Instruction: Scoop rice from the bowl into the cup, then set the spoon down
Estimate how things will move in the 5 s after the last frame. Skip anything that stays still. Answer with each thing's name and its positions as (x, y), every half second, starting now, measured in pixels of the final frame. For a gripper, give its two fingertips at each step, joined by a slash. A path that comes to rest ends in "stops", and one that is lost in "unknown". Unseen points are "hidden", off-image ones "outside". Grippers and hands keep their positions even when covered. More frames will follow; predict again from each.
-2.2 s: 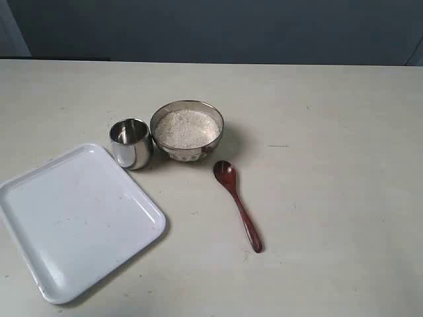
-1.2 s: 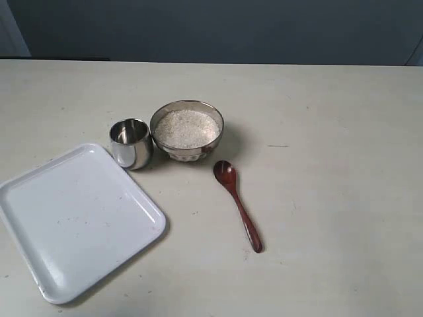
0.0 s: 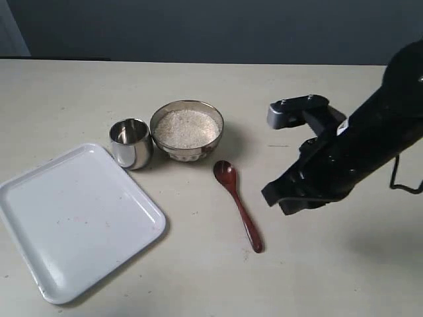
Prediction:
dark red wooden spoon: (237, 202) (237, 202) (237, 202) (238, 200) (240, 189) (239, 171) (219, 123) hidden hidden hidden hidden
robot's right gripper: (285, 207)/(285, 207) (246, 219)/(262, 209) (254, 229)/(272, 217) (241, 231)/(260, 221) (248, 241)/(258, 235) (286, 184)/(293, 173) (258, 130)/(258, 119) (254, 112)/(253, 100) (253, 125)/(252, 113) (252, 136)/(251, 125) (251, 136)/(250, 124)

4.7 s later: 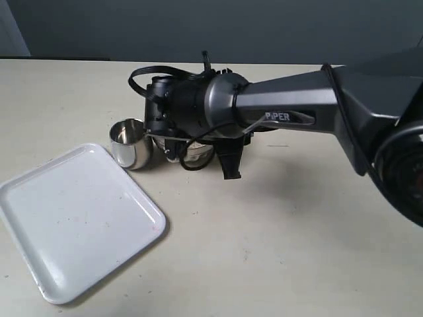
dark red wooden spoon: hidden (215, 140) (217, 140) (215, 135) (211, 136) (206, 139) (193, 128) (174, 128) (162, 132) (163, 128) (166, 122)
robot's right gripper: (252, 134)/(251, 123) (250, 144)/(250, 132) (256, 151)/(257, 140) (251, 157)/(254, 146) (242, 152)/(246, 142) (237, 158)/(241, 148) (229, 151)/(234, 141) (202, 153)/(206, 143) (197, 152)/(200, 142) (202, 141)/(205, 131) (204, 135)/(207, 124)

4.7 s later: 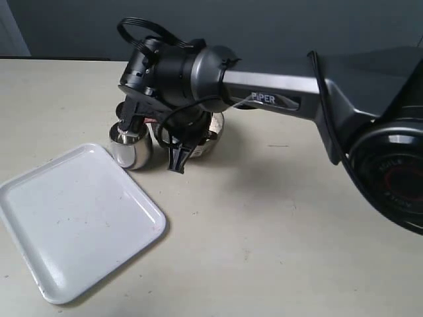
dark red wooden spoon: (166, 124) (165, 121) (165, 119) (162, 120) hidden hidden hidden hidden (96, 171) (93, 198) (96, 207)
robot's right gripper: (204, 138)/(207, 127) (204, 134)/(207, 124) (203, 133)/(206, 123) (200, 132)/(203, 121) (200, 138)/(202, 127) (200, 134)/(202, 123) (204, 133)/(205, 122) (197, 135)/(199, 124) (133, 200)/(141, 189) (128, 227)/(136, 216) (131, 233)/(138, 222)

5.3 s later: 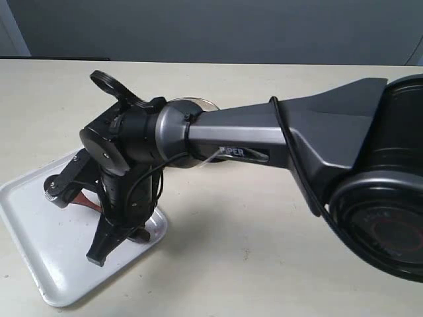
robot's right gripper: (130, 234)/(137, 223) (128, 238)/(139, 219) (138, 221)/(139, 219) (124, 112)/(124, 112) outside outside outside outside outside stops

